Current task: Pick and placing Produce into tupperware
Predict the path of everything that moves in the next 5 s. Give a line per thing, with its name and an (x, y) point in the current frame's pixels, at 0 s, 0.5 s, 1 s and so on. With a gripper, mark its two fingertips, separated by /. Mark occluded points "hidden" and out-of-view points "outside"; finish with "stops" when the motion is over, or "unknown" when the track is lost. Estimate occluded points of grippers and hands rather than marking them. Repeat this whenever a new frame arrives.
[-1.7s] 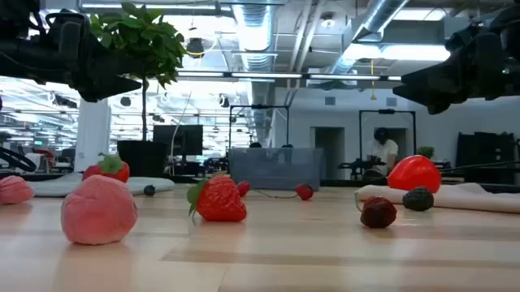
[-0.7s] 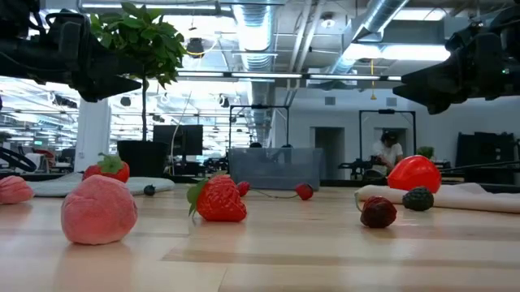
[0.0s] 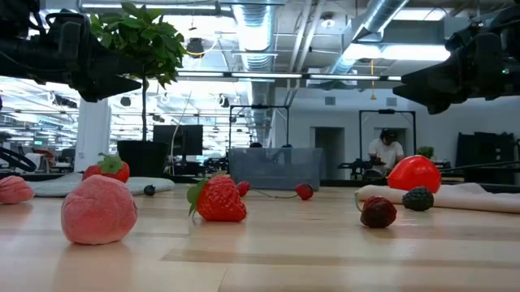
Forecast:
robot's right gripper: (401, 81)/(393, 93) (401, 81)/(393, 93) (401, 81)/(393, 93) (401, 81)/(393, 93) (401, 81)/(393, 93) (401, 81)/(393, 93) (401, 81)/(393, 93) (401, 81)/(393, 93) (401, 81)/(393, 93) (401, 81)/(393, 93) (400, 68)/(393, 88)

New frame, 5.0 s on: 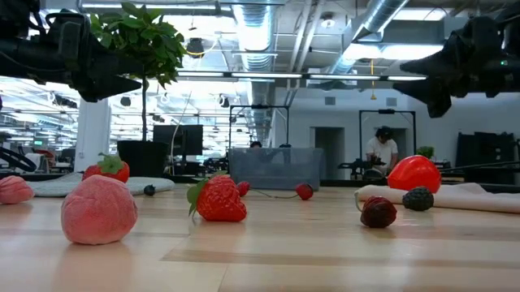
red cherry with stem: (304, 191) (304, 191) (304, 191) (304, 191) (304, 191) (301, 191) (300, 192) (299, 193) (284, 176) (268, 159) (253, 142)
robot's right gripper: (400, 68)/(393, 88) (419, 19)/(400, 50) (405, 22)/(391, 50) (324, 68)/(321, 85) (303, 138)/(303, 148) (303, 189)/(302, 193) (288, 187)/(291, 193) (290, 191)/(293, 196) (292, 193)/(293, 195) (282, 184)/(283, 186) (245, 138)/(249, 141)

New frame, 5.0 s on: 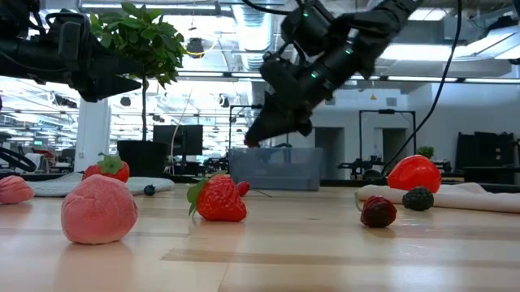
red cherry with stem: (253, 142) hidden (272, 183) stops
robot's right gripper: (245, 138)/(249, 141) (255, 124)/(259, 125) (263, 132)/(272, 135) (250, 119)/(261, 124) outside/(250, 17) (354, 5)/(334, 37) (379, 70)/(364, 101) (396, 99)/(390, 135) (417, 145)/(414, 165) (417, 206)/(411, 208) (416, 212)/(413, 211)

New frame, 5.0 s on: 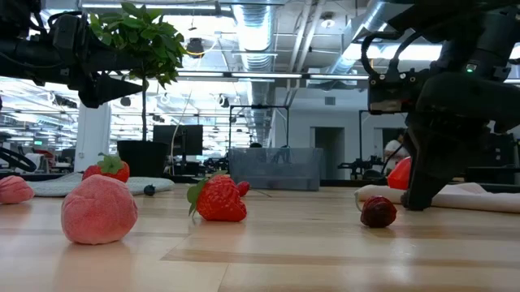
dark blackberry: (415, 199) (374, 195) (332, 192) (334, 193) (336, 193) (335, 193) (335, 193) (335, 193) (320, 182) hidden hidden
robot's right gripper: (416, 212)/(413, 211) (359, 183)/(360, 186) (331, 176)/(332, 178) (317, 168)/(324, 177) (326, 174)/(333, 179) (323, 202)/(330, 203) (330, 205)/(334, 206) (330, 203)/(334, 203) (314, 188)/(318, 188) (285, 154)/(289, 155) (266, 114)/(270, 115)

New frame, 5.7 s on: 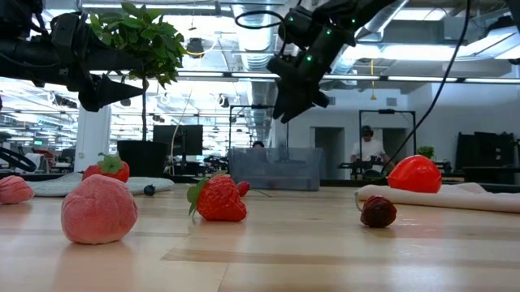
robot's left gripper: (142, 92)/(141, 69) (143, 91)/(139, 68) (144, 87)/(133, 55) (149, 69)/(133, 33) (161, 99)/(150, 70) (187, 101)/(172, 78) (217, 142)/(217, 138) (244, 171)/(245, 175) (238, 183)/(239, 188) (241, 190)/(242, 196) (247, 192)/(249, 195)
robot's right gripper: (273, 118)/(282, 123) (266, 105)/(277, 113) outside outside outside outside/(409, 20) (423, 36)/(399, 65) (435, 30)/(406, 61) (440, 27)/(409, 59) (438, 30)/(407, 61) (437, 31)/(407, 61)

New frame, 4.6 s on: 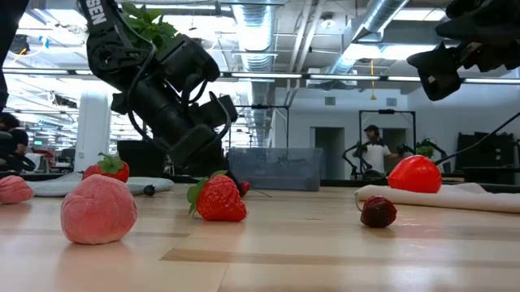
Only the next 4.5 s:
red cherry with stem: (242, 189) hidden hidden (250, 180) hidden hidden hidden hidden hidden hidden
robot's left gripper: (241, 191)/(242, 196) (248, 191)/(250, 194) (246, 194)/(247, 196) (258, 182)/(259, 183) (277, 142)/(279, 141) (264, 70)/(265, 67) (247, 92)/(250, 90) (257, 125)/(260, 123) (257, 128)/(264, 124) (262, 125)/(271, 114)
robot's right gripper: (438, 30)/(407, 61) (437, 31)/(407, 61) (437, 31)/(407, 62) (436, 34)/(406, 64) (428, 42)/(402, 69) stops

